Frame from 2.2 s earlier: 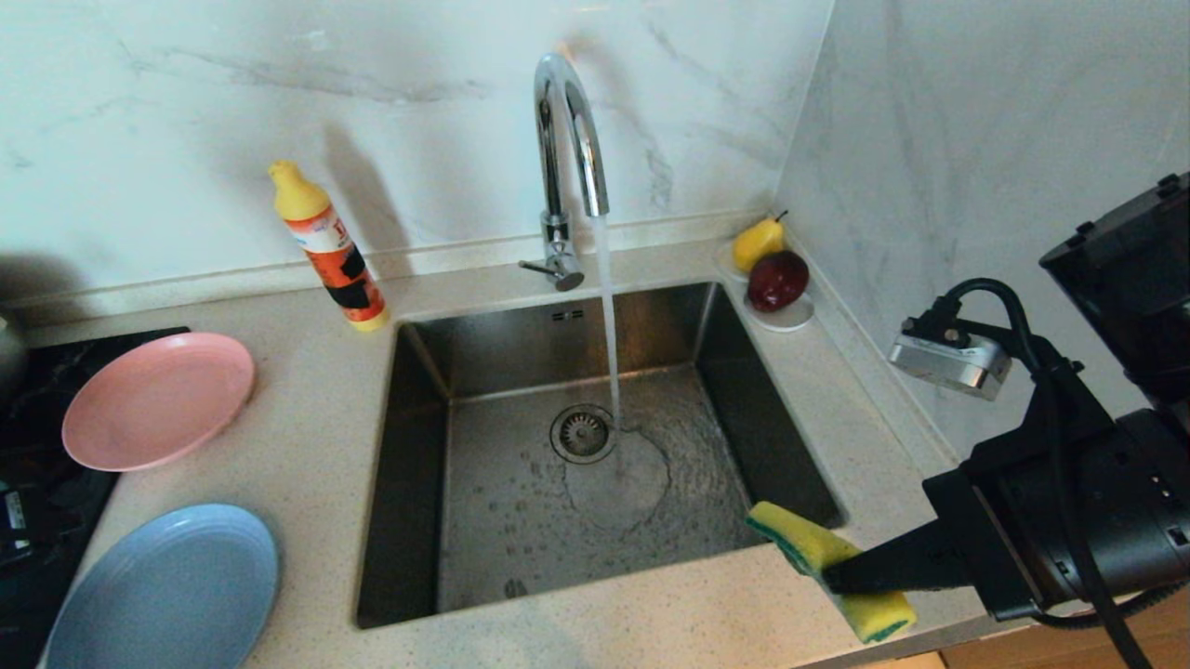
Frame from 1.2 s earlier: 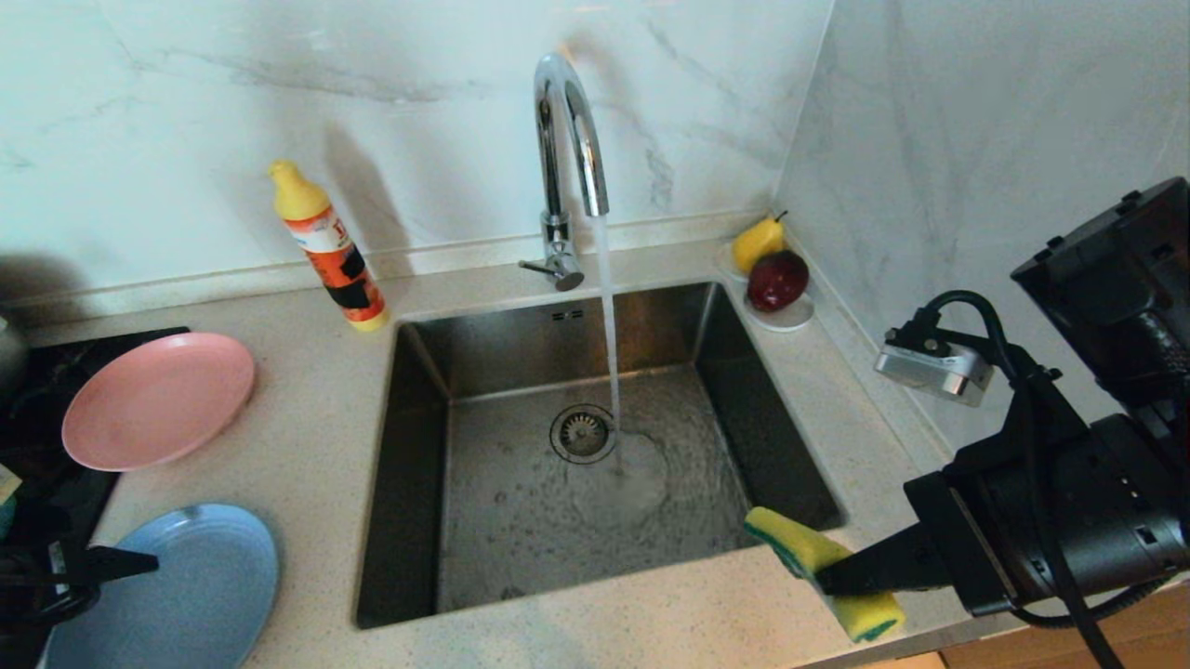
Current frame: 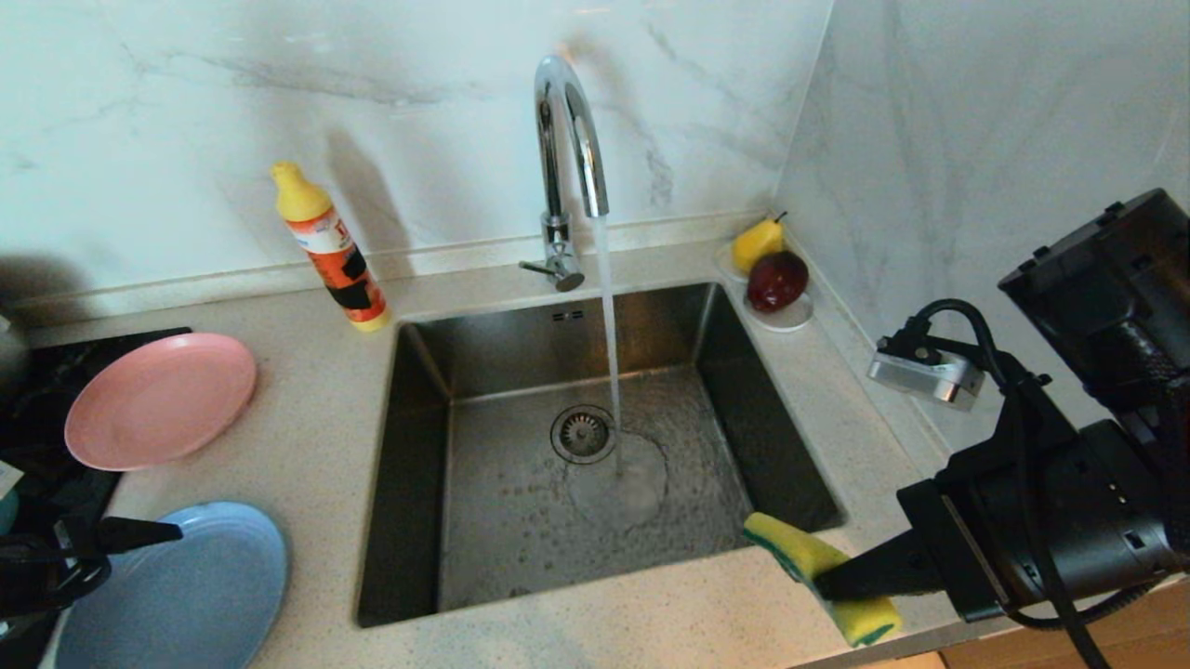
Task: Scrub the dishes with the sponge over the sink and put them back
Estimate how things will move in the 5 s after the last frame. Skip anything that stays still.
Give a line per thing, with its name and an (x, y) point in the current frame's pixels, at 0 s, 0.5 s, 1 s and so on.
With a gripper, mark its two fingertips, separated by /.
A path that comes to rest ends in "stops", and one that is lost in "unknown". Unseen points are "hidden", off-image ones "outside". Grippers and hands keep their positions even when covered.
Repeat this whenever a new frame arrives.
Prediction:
blue plate: (171, 600) (194, 572) (216, 545) (235, 519) (241, 505) (283, 498) (374, 479) (472, 432) (529, 405) (568, 391) (581, 389)
yellow and green sponge: (822, 580) (824, 581) (827, 582) (829, 583) (829, 578) (832, 575) (833, 572) (836, 565) (845, 562) (859, 560) (865, 559)
robot's left gripper: (102, 594)/(177, 535) (111, 593)/(170, 546) (138, 567)/(139, 566) (137, 564)/(138, 563) (134, 546)/(135, 545) (163, 515)/(164, 515) (264, 489)/(265, 489) (381, 438)/(382, 438) (445, 407)/(446, 407) (491, 391)/(492, 390) (528, 387)/(529, 387)
robot's right gripper: (818, 599)/(819, 599) (820, 603)/(822, 603) (825, 601)/(827, 601) (827, 602)/(829, 602) (827, 597)/(828, 597) (828, 593)/(829, 593) (828, 589)/(830, 589) (829, 581)/(831, 581) (837, 579)/(839, 579) (853, 576)/(854, 575) (864, 576)/(865, 576)

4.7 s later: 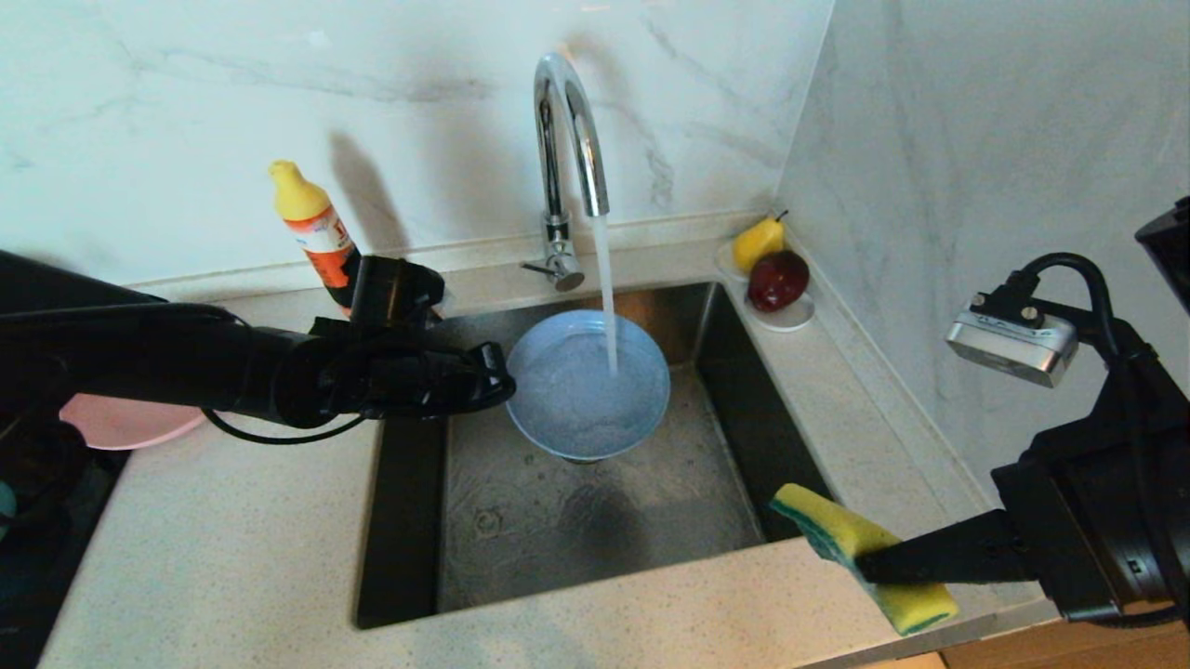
blue plate: (586, 385) (577, 393) (568, 402) (514, 346) (453, 280) (430, 288) (452, 378) (477, 459) (509, 521) (527, 547) (535, 560)
yellow and green sponge: (865, 559) (865, 559) (866, 559) (864, 566) (861, 574) (859, 582) (859, 591) (816, 613) (687, 661) hidden hidden
robot's left gripper: (506, 386)/(507, 386) (536, 393)/(536, 393) (496, 396)/(497, 395) (398, 325)/(399, 325) (326, 226)/(327, 226) (307, 219)/(309, 219) (349, 304)/(350, 304) (366, 409)/(367, 409) (412, 438)/(413, 438) (431, 459)/(432, 460) (438, 471)/(439, 472)
robot's right gripper: (861, 579)/(862, 579) (867, 577)/(868, 577) (867, 579)/(869, 579) (855, 592)/(857, 592) (856, 595)/(857, 595) (859, 598)/(861, 598) (862, 608)/(863, 608) (846, 655)/(847, 654) outside outside outside

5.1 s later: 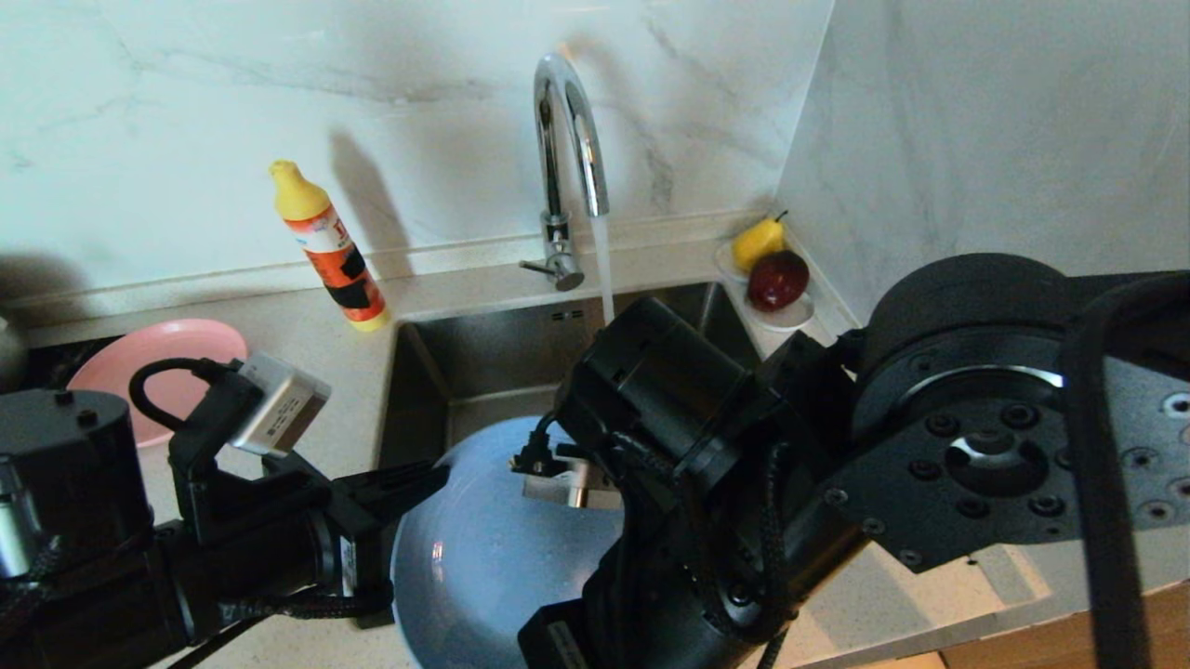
blue plate: (535, 561) (533, 577) (528, 577) (523, 570) (523, 566) (526, 572) (529, 591) (524, 600) (524, 599) (523, 594) (523, 590)
yellow and green sponge: hidden hidden hidden (503, 654) (528, 619) (557, 567) (563, 524) (519, 565) (486, 637) (536, 636) (577, 629)
robot's left gripper: (438, 471)/(439, 471) (439, 476)/(440, 477) (437, 480)/(438, 480) (431, 480)/(432, 481) (427, 479)/(429, 480) (426, 483)/(428, 484) (434, 501)/(435, 502) (430, 510)/(431, 511) (429, 508)/(430, 509) (428, 502)/(429, 503) (427, 497)/(428, 498)
robot's right gripper: outside outside outside outside (516, 641)/(518, 641) (557, 575)/(560, 575) (554, 529)/(556, 529) (508, 571)/(510, 571) outside outside/(527, 667) (582, 640)/(584, 640)

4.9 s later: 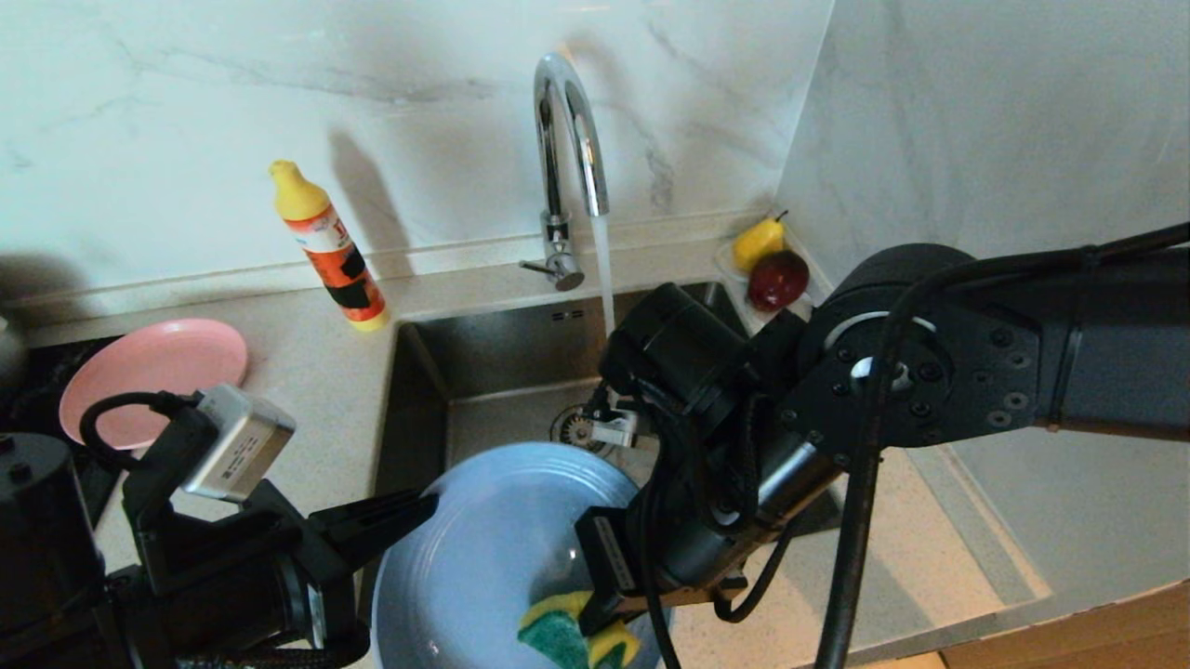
blue plate: (523, 589) (523, 594) (523, 600) (526, 599) (549, 574) (581, 538) (605, 466) (612, 418) (609, 400) (595, 395) (573, 400)
yellow and green sponge: (578, 636) (571, 588) (564, 540) (531, 594) (607, 543) (740, 431) (809, 403) (830, 427) (840, 458) (837, 477) (825, 488)
robot's left gripper: (427, 498)/(428, 499) (426, 502)/(427, 503) (426, 509)/(427, 510) (433, 510)/(434, 511) (443, 510)/(444, 511) (471, 473)/(472, 474) (508, 423)/(509, 423) (520, 395)/(521, 395) (517, 378)/(517, 377) (529, 380)/(530, 380) (498, 374)/(499, 374)
robot's right gripper: (574, 645)/(576, 645) (593, 610)/(595, 609) (562, 542)/(564, 542) (516, 603)/(518, 603) outside (719, 432)/(721, 432) (814, 411)/(816, 412) (825, 452)/(827, 453) (839, 482)/(841, 483) (824, 482)/(825, 482) (823, 504)/(825, 505)

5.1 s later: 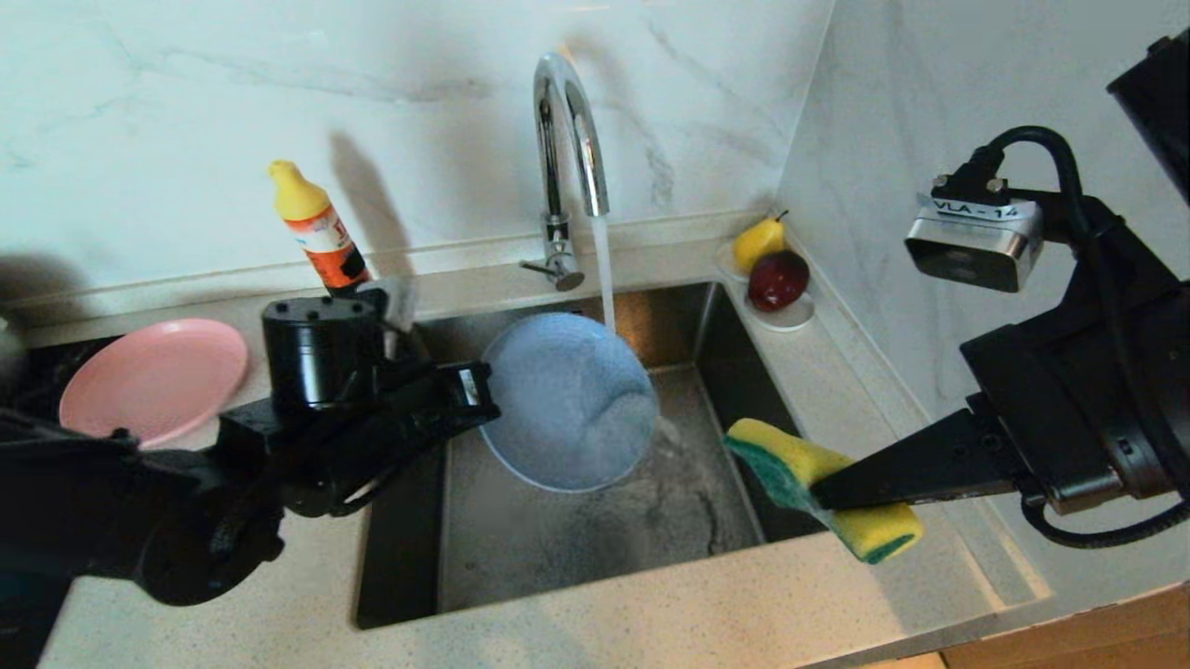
blue plate: (567, 401) (450, 396) (392, 344) (374, 351) (362, 357) (355, 369) (327, 428) (298, 484) (252, 491) (207, 498) (193, 508)
yellow and green sponge: (822, 491) (820, 512) (818, 518) (817, 518) (818, 519) (817, 524) (819, 531) (821, 537) (809, 534) (798, 531) (789, 531)
robot's left gripper: (476, 369)/(477, 369) (347, 359)/(348, 359) (273, 304)/(275, 304) (254, 305)/(256, 305) (234, 301)/(236, 301) (243, 316)/(245, 317) (216, 415)/(217, 415) (170, 456)/(172, 456) (115, 466)/(117, 465) (66, 510)/(68, 509) (67, 525)/(68, 524)
robot's right gripper: (818, 511)/(820, 511) (816, 533)/(818, 533) (813, 541)/(815, 541) (812, 541)/(814, 541) (811, 540)/(813, 540) (814, 545)/(816, 545) (822, 556)/(824, 556) (818, 562)/(820, 562) (796, 551)/(798, 551) (792, 552)/(794, 552) (785, 552)/(786, 552)

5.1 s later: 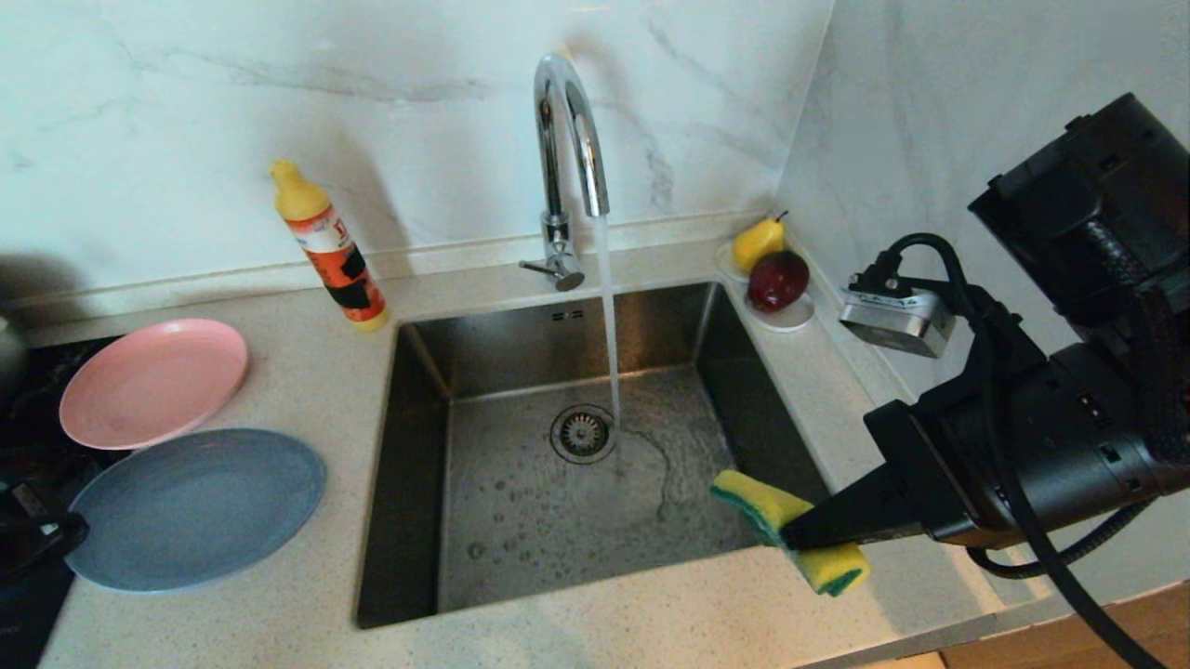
yellow and green sponge: (788, 531) (791, 530) (798, 539) (813, 542) (823, 538) (822, 536) (818, 541) (814, 530) (841, 523) (870, 517) (894, 511)
robot's left gripper: (68, 527)/(69, 526) (56, 542)/(97, 513) (36, 475)/(114, 426) (190, 332)/(193, 332) (115, 302)/(116, 302) (17, 606)/(18, 608) (14, 663)/(16, 665) outside outside stops
robot's right gripper: (785, 552)/(786, 553) (787, 549)/(789, 549) (793, 558)/(795, 558) (810, 562)/(812, 562) (820, 557)/(822, 557) (817, 554)/(819, 554) (815, 558)/(817, 559) (810, 547)/(812, 547) (828, 548)/(830, 548) (853, 532)/(856, 532) (908, 529)/(910, 528)

